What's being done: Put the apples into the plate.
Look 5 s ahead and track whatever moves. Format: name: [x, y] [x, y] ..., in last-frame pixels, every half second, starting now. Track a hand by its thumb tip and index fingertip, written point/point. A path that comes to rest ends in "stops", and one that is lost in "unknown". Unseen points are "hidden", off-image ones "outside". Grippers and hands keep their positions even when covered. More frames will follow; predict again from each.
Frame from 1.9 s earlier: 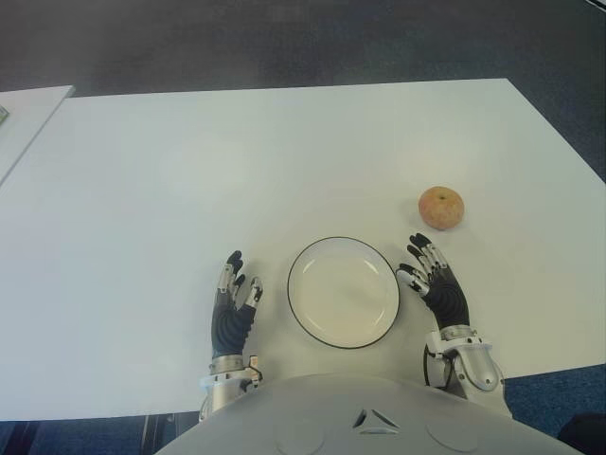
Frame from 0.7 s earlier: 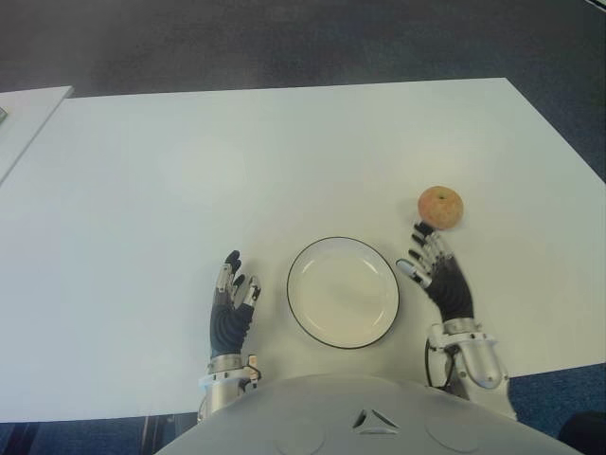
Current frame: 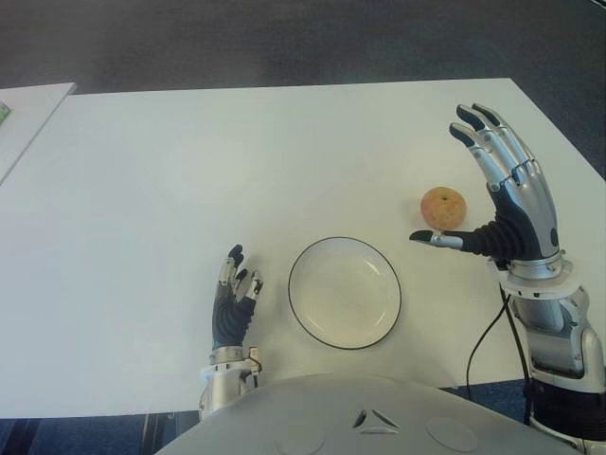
red-yellow apple: [441, 208] [441, 208] [441, 208] [441, 208] [441, 208] [441, 208] [441, 208] [441, 207] [437, 202] [435, 198] [436, 196]
right robot hand: [410, 237]/[451, 127] [433, 186]/[465, 93] [435, 195]/[464, 116] [445, 193]/[470, 129] [435, 209]/[453, 158] [429, 215]/[446, 173] [422, 214]/[437, 173] [416, 209]/[433, 172] [410, 205]/[429, 166] [407, 206]/[427, 173] [408, 208]/[430, 176]

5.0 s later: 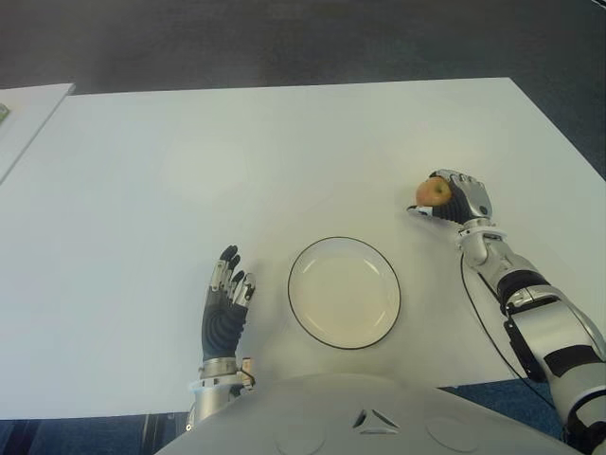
red-yellow apple: [437, 196] [437, 197] [438, 191] [436, 170] [431, 137] [408, 159] [362, 210] [350, 238] [348, 256] [353, 273] [351, 281]
right robot hand: [408, 209]/[430, 176] [408, 209]/[431, 177] [409, 203]/[431, 170] [407, 186]/[428, 148] [400, 160]/[421, 112] [379, 188]/[394, 133] [342, 248]/[340, 185] [336, 279]/[323, 215] [340, 299]/[319, 236] [348, 314]/[326, 254] [347, 321]/[325, 264]

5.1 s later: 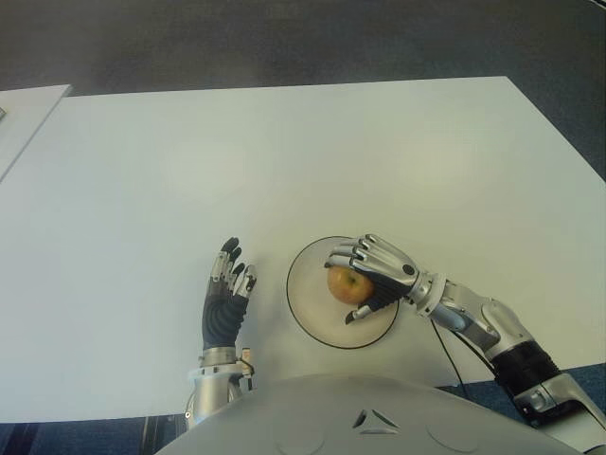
red-yellow apple: [350, 282] [340, 271] [338, 268] [337, 267] [337, 266] [337, 267] [342, 272] stops
white plate with dark rim: [344, 293] [330, 280] [328, 275] [327, 275] [328, 275] [329, 279] [334, 287] stops
right robot hand: [347, 321]/[325, 265] [333, 309]/[315, 255] [329, 304]/[314, 250] [329, 304]/[313, 250] [328, 303]/[313, 247] [329, 305]/[314, 248] [332, 310]/[318, 253] [330, 302]/[312, 240] [328, 294]/[305, 226] [339, 280]/[316, 215] [388, 249]/[367, 205]

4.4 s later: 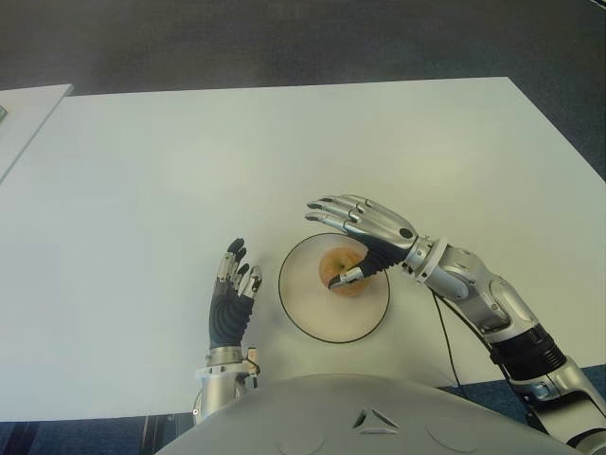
left robot hand: [258, 267]/[241, 241] [258, 268]/[241, 242] [258, 270]/[241, 244] [256, 270]/[240, 245] [248, 268]/[231, 245] [239, 260]/[230, 234] stops
right robot hand: [329, 286]/[306, 217] [379, 255]/[357, 207] [428, 224]/[408, 197] [461, 209]/[439, 196] [443, 232]/[427, 209] [419, 242]/[412, 211] [410, 245]/[408, 211] [407, 246]/[411, 210] [405, 249]/[414, 211] stops

